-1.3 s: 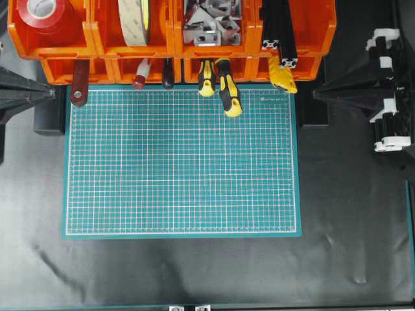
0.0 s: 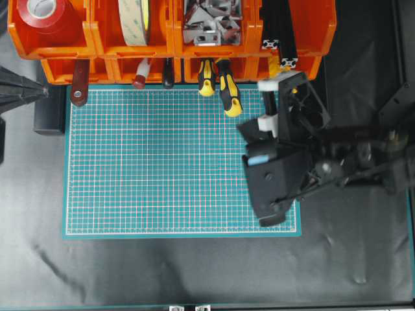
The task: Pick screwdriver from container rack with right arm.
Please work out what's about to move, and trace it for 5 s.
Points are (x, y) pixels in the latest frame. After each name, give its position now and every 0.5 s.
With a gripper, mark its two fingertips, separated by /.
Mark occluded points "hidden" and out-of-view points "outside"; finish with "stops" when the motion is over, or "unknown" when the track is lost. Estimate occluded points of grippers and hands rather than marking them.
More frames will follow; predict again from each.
large yellow and black screwdriver: (226, 75) (226, 75) (226, 75) (226, 75) (226, 75) (228, 74) (230, 79) (236, 120) (237, 161) (217, 190) (189, 192)
robot's left gripper: (42, 83)/(41, 89) (42, 87)/(42, 93) (43, 89)/(42, 94) (45, 90)/(44, 95) (45, 90)/(44, 95) (45, 90)/(44, 95) (45, 90)/(44, 95) (45, 91)/(45, 96) (32, 85)/(32, 90) (14, 76)/(13, 82) (12, 80)/(11, 86)
robot's right gripper: (233, 139)/(231, 131) (253, 146)/(254, 139) (254, 163)/(251, 130) (232, 139)/(231, 106) (225, 130)/(225, 99) (224, 128)/(225, 107) (226, 131)/(229, 112) (233, 154)/(236, 138) (247, 238)/(248, 228) (244, 259)/(238, 253) (214, 224)/(202, 216)

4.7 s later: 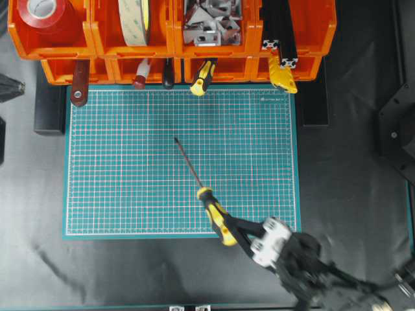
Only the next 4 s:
large yellow and black screwdriver: (208, 201) (177, 186) (176, 187) (187, 171) (198, 155) (200, 152) stops
robot's left gripper: (12, 78)/(11, 84) (12, 80)/(11, 86) (14, 81)/(13, 87) (15, 83)/(14, 89) (19, 87)/(18, 93) (23, 90)/(22, 96) (30, 94)/(29, 100) stops
robot's right gripper: (232, 246)/(223, 240) (208, 219)/(197, 212) (214, 209)/(203, 200) (233, 211)/(215, 194) (239, 208)/(227, 174) (284, 188)/(284, 136) (350, 141)/(348, 88) (362, 134)/(359, 82) (362, 134)/(359, 82)

